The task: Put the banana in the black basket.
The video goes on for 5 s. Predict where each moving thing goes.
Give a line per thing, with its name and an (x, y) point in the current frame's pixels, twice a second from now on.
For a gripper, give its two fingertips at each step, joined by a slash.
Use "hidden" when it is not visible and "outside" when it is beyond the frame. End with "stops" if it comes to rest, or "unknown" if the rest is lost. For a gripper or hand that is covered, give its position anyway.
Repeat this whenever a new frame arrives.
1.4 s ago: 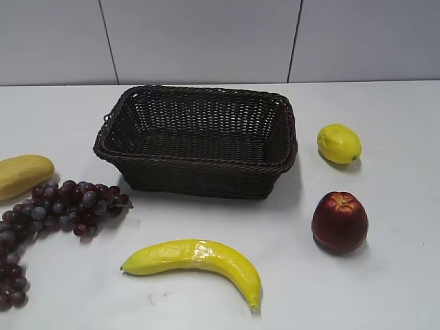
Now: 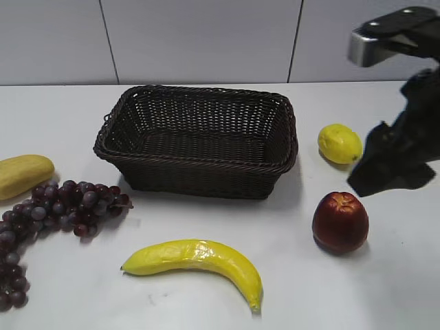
yellow banana: (199, 262) (199, 262) (199, 262) (199, 262) (199, 263) (200, 265) (170, 211) (180, 106) (198, 101) (200, 122) (195, 129)
robot's right gripper: (362, 179)/(395, 158) (217, 241)/(236, 203) (191, 264)/(202, 232) (193, 272)/(200, 242) (197, 275)/(203, 246) (199, 277)/(204, 254) (177, 245)/(183, 226) (181, 111)/(183, 89) (207, 114)/(208, 95) (203, 130)/(212, 96) (263, 71)/(292, 54)

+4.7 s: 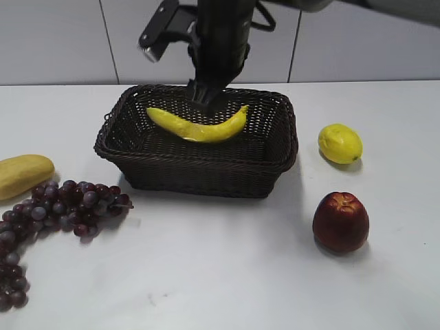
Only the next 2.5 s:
robot's right gripper: (206, 115)/(221, 85) (308, 46)/(342, 37) outside outside outside outside

